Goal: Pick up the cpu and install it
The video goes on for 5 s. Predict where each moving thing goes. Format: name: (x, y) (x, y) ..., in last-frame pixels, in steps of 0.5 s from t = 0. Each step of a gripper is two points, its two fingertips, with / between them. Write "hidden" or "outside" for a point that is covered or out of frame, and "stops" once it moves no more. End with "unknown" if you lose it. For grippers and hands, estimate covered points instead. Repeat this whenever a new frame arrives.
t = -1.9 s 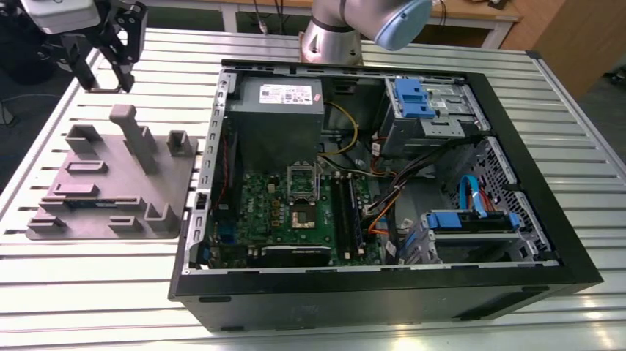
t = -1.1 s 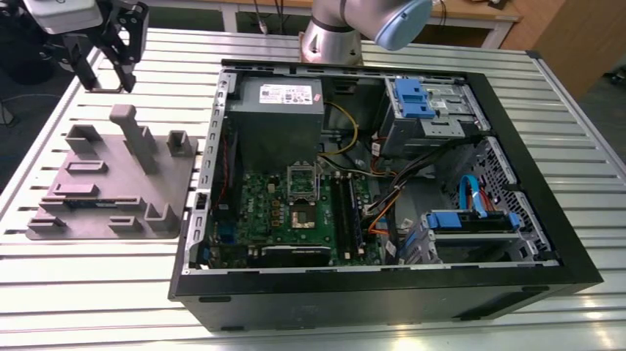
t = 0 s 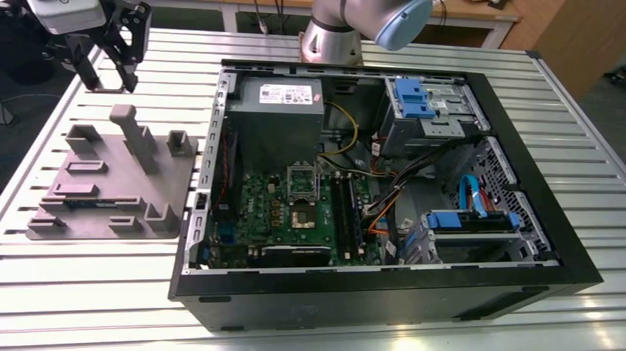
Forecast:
square silver CPU: (109, 85) (110, 85) (114, 85) (123, 85) (132, 85) (141, 85) (152, 85) (166, 86) (174, 86) stops
gripper: (135, 86)/(103, 84) (136, 86)/(104, 84) (137, 86)/(105, 84) (141, 86)/(109, 84) (150, 86)/(118, 85) (161, 87)/(129, 85) (175, 87)/(143, 86) (188, 88)/(157, 86) (197, 88)/(166, 87) stops

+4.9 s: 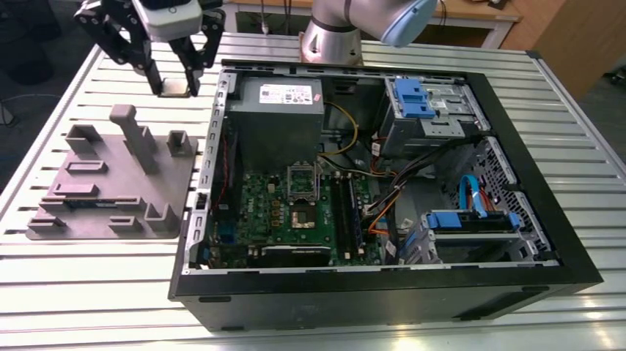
square silver CPU: (175, 88) (177, 88) (180, 88) (182, 88) (184, 89) (186, 89) (188, 89) (192, 89) (195, 89) (198, 89) (202, 89)
gripper: (197, 90)/(166, 89) (197, 91)/(166, 89) (199, 91)/(167, 90) (205, 91)/(174, 90) (207, 91)/(176, 90) (208, 91)/(176, 90) (210, 91)/(179, 90) (214, 91)/(182, 90) (217, 92)/(186, 90) (220, 92)/(189, 90) (223, 92)/(192, 91)

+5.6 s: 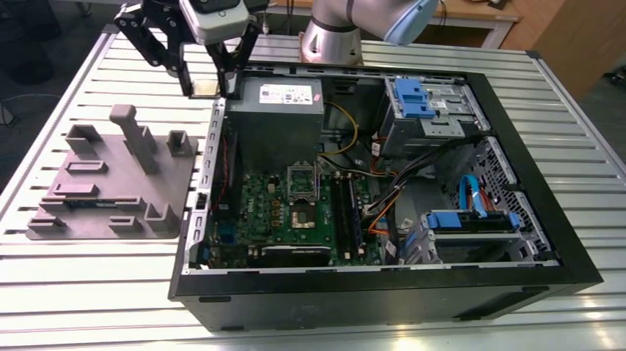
square silver CPU: (205, 89) (208, 89) (210, 89) (212, 89) (215, 89) (218, 89) (221, 89) (224, 89) (226, 89) stops
gripper: (226, 92)/(195, 91) (228, 92)/(197, 91) (230, 92)/(199, 91) (233, 92)/(202, 91) (236, 92)/(205, 91) (239, 92)/(208, 91) (241, 93)/(211, 91) (243, 93)/(213, 91) (246, 93)/(215, 92) stops

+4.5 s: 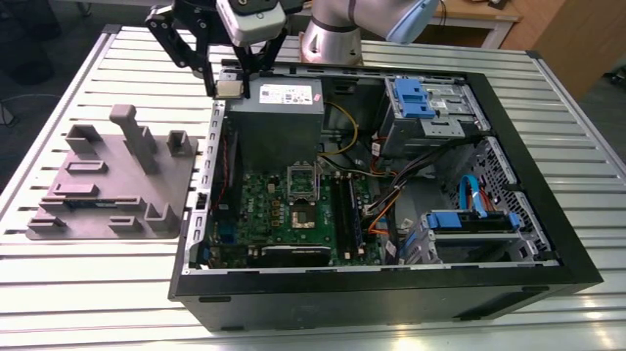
square silver CPU: (229, 89) (231, 89) (233, 89) (235, 90) (238, 90) (243, 90) (246, 90) (250, 90) (254, 90) (258, 90) (261, 90)
gripper: (249, 93)/(218, 92) (250, 93)/(220, 92) (251, 93)/(221, 92) (254, 93)/(224, 92) (258, 93)/(227, 92) (261, 93)/(231, 92) (266, 93)/(236, 92) (270, 94)/(240, 92) (273, 94)/(243, 93) (276, 94)/(246, 93) (280, 94)/(250, 93)

